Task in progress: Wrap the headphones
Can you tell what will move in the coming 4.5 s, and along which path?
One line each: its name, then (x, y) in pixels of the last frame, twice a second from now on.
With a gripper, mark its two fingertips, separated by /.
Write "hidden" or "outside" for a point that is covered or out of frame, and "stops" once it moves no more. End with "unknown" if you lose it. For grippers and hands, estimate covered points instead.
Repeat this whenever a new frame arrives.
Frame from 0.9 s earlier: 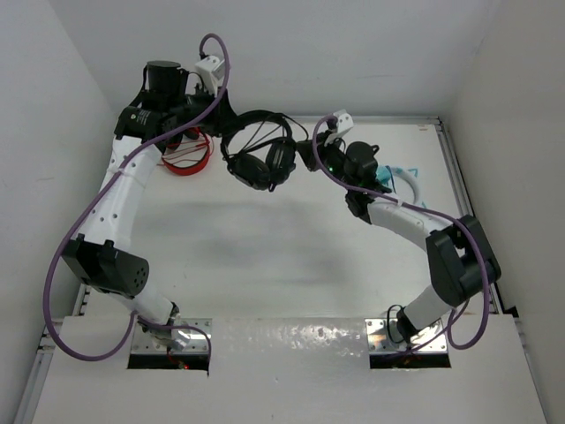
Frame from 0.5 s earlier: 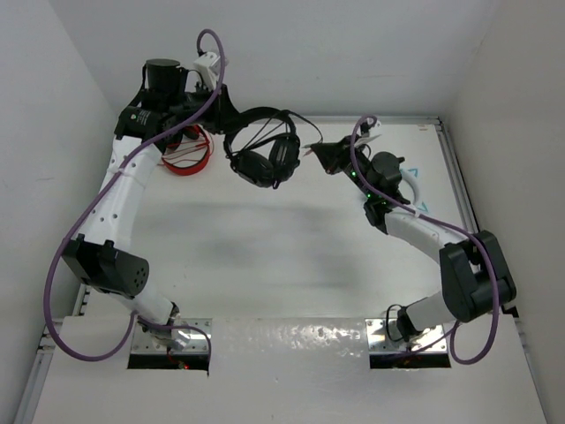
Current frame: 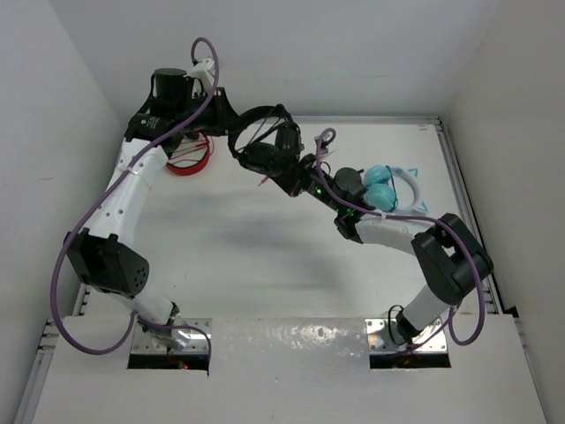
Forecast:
black headphones with cable: (265, 141) (257, 153) (263, 158) (271, 156) (276, 159) stops
robot's left gripper: (243, 124)/(244, 124) (231, 136)/(232, 136) (239, 143)/(240, 143) (251, 147)/(252, 147) (258, 155)/(258, 155) (256, 156)/(257, 156) (251, 157)/(268, 157) (221, 131)/(246, 133) (163, 176)/(195, 188) (145, 219)/(177, 225)
robot's right gripper: (268, 171)/(268, 171) (263, 184)/(263, 184) (278, 185)/(278, 185) (278, 183)/(278, 183) (284, 181)/(285, 182) (298, 184)/(303, 191) (315, 185)/(323, 193) (340, 174)/(364, 188) (372, 191)/(402, 200) (374, 212)/(405, 220)

